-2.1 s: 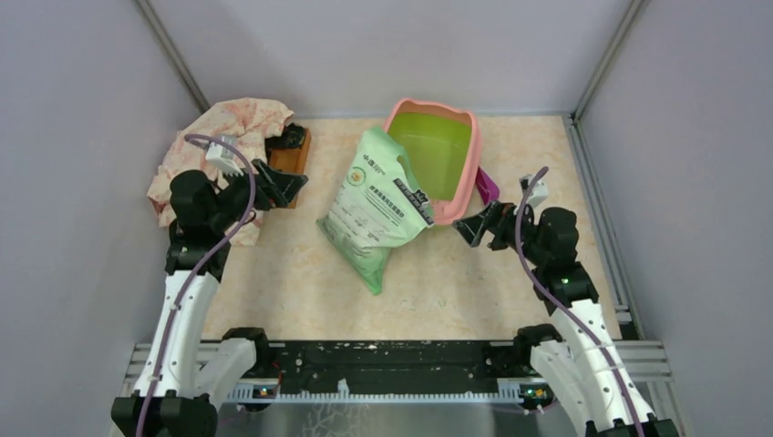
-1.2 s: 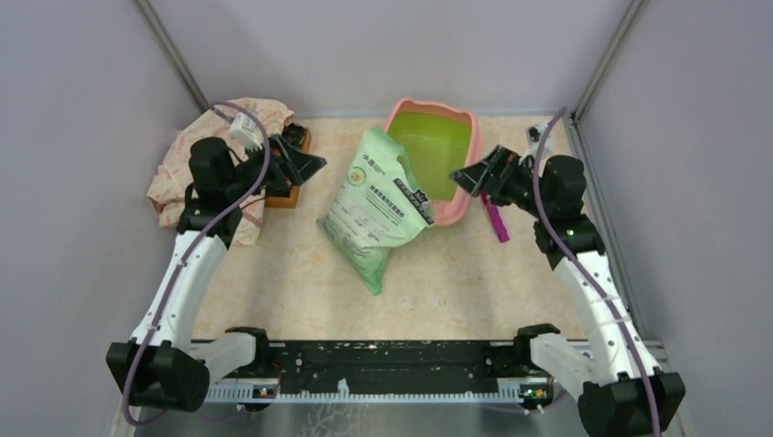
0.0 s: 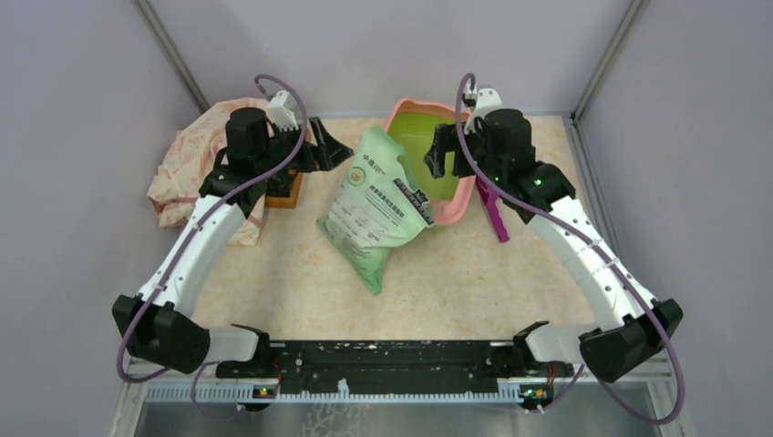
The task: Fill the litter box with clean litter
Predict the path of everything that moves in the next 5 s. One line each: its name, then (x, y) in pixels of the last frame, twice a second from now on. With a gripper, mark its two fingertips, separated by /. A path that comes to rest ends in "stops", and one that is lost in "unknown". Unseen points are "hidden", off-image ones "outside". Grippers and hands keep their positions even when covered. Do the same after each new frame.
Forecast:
black bag clip: (417, 203) (417, 203) (416, 203) (415, 203) (415, 203) (414, 202) (414, 202) (414, 202) (414, 202) (418, 198) (454, 194)
robot's left gripper: (327, 151)/(351, 151) (329, 157)/(353, 157) (332, 161)/(355, 161) (334, 165)/(357, 165) (336, 167)/(359, 166) (338, 167)/(361, 167) (339, 167)/(361, 168) (339, 168)/(362, 168) stops
robot's right gripper: (425, 158)/(458, 151) (404, 180)/(427, 173) (412, 192)/(426, 190) (410, 199)/(421, 198) (409, 203)/(419, 202) (408, 200)/(416, 200) (409, 198)/(416, 198) (412, 199)/(421, 200) (414, 190)/(420, 190) (421, 193)/(421, 193) (441, 175)/(442, 175)

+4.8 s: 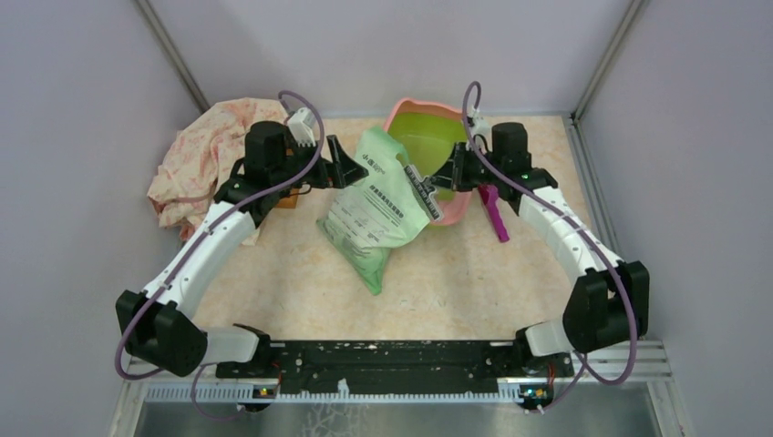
green litter bag: (376, 206) (376, 206) (376, 206) (376, 206) (376, 206) (376, 206) (376, 206) (371, 211) (365, 219) (357, 229) (351, 235)
black bag clip: (425, 191) (514, 202) (528, 232) (531, 244) stops
robot's left gripper: (344, 170)/(367, 171) (346, 172)/(369, 173) (347, 174)/(370, 176) (347, 174)/(370, 176) (346, 175)/(369, 177) (346, 178)/(368, 179) (346, 179)/(369, 180) (339, 178)/(364, 179) (314, 181)/(341, 178) (299, 190)/(327, 184) (303, 206)/(328, 200)
robot's right gripper: (430, 181)/(431, 181) (518, 182)/(519, 183) (528, 221)/(537, 227) (492, 196)/(506, 201) (426, 179)/(429, 179) (409, 176)/(414, 175) (398, 187)/(403, 186) (383, 198)/(383, 198) (367, 208)/(367, 207) (343, 237)/(343, 237) (328, 257)/(328, 257)

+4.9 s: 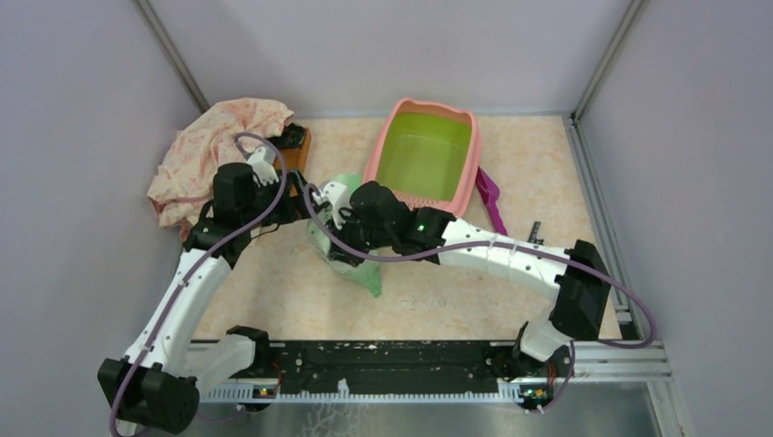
robot's left gripper: (303, 205)/(328, 199) (316, 223)/(323, 221) (323, 222)/(323, 222) (320, 223)/(320, 223) (315, 225)/(315, 225) (315, 225)/(315, 225) (316, 224)/(316, 224) (315, 222)/(315, 222) (310, 214)/(314, 214) (306, 220)/(321, 218) (313, 221)/(325, 221)
robot's right gripper: (328, 257)/(329, 256) (328, 262)/(329, 262) (333, 262)/(333, 262) (334, 267)/(348, 249) (354, 240)/(369, 225) (349, 249)/(364, 234) (347, 246)/(357, 236) (353, 240)/(353, 239) (356, 227)/(356, 227) (351, 225)/(352, 224) (346, 230)/(346, 229)

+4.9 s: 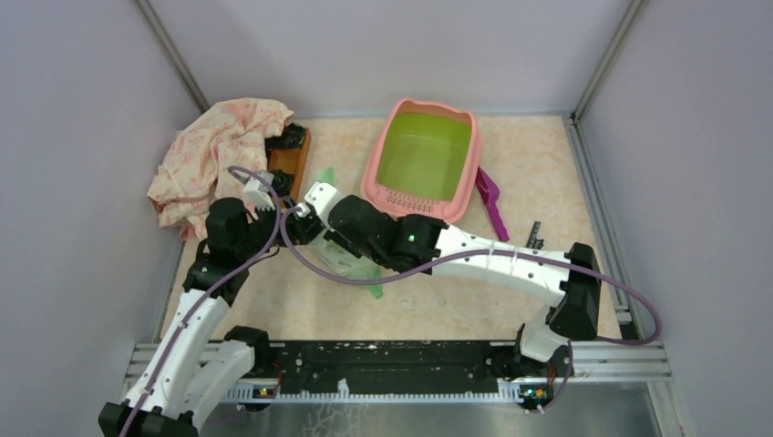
green litter bag: (347, 239) (348, 238) (349, 237) (351, 236) (353, 237) (355, 237) (359, 233) (361, 232) (359, 236) (355, 240) (354, 242)
robot's left gripper: (310, 221)/(328, 220) (316, 222)/(316, 222) (319, 224)/(319, 224) (319, 224)/(319, 224) (319, 224)/(319, 224) (318, 224)/(318, 224) (317, 224)/(317, 224) (316, 223)/(316, 223) (314, 244)/(314, 244) stops
robot's right gripper: (346, 229)/(346, 229) (350, 226)/(350, 225) (351, 228)/(366, 210) (356, 228)/(357, 227) (357, 246)/(357, 246) (351, 250)/(353, 247) (359, 239)/(366, 231) (357, 235)/(364, 227) (346, 246)/(351, 239) (334, 264)/(339, 257) (333, 272)/(338, 264)

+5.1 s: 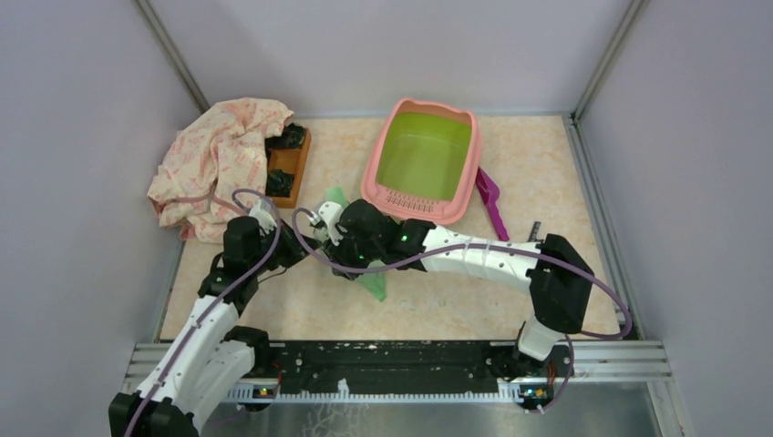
robot's left gripper: (321, 242)/(321, 242) (329, 237)/(329, 237) (330, 236)/(330, 236) (328, 241)/(328, 241) (326, 245)/(326, 245) (324, 249)/(324, 249) (322, 251)/(322, 251) (321, 252)/(321, 252) (319, 258)/(319, 258) (322, 240)/(322, 240) (319, 221)/(319, 221)
robot's right gripper: (333, 273)/(338, 265) (335, 276)/(340, 269) (341, 270)/(352, 254) (380, 236)/(398, 221) (363, 251)/(373, 234) (344, 252)/(351, 232) (345, 258)/(350, 238) (348, 241)/(348, 240) (358, 224)/(358, 224) (359, 221)/(359, 221) (377, 226)/(378, 226)

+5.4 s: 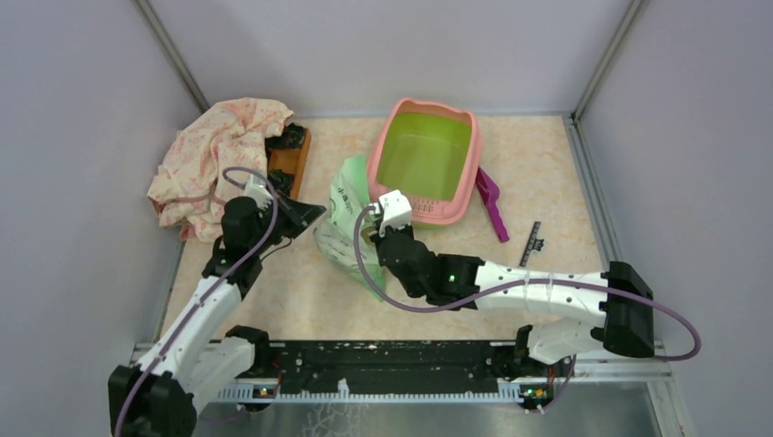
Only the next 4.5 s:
green litter bag: (351, 228) (360, 235) (366, 245) (367, 249) (367, 250) (369, 248) (370, 246) (371, 242) (372, 234) (372, 229)
purple scoop: (490, 200) (490, 200) (490, 200) (490, 200) (490, 200) (490, 200) (490, 200) (499, 188) (501, 165) (444, 160)
robot's left gripper: (324, 207)/(324, 207) (335, 217)/(335, 217) (339, 233)/(339, 233) (338, 236)/(338, 236) (338, 238)/(338, 238) (343, 234)/(343, 234) (336, 234)/(342, 231) (334, 232)/(343, 229) (322, 233)/(343, 227) (315, 207)/(334, 206)
robot's right gripper: (378, 228)/(378, 228) (390, 223)/(390, 222) (421, 213)/(433, 211) (454, 218)/(485, 221) (484, 220)/(511, 230) (487, 220)/(514, 229) (485, 220)/(507, 226) (492, 221)/(498, 223) (492, 192)/(499, 193) (452, 181)/(456, 180)

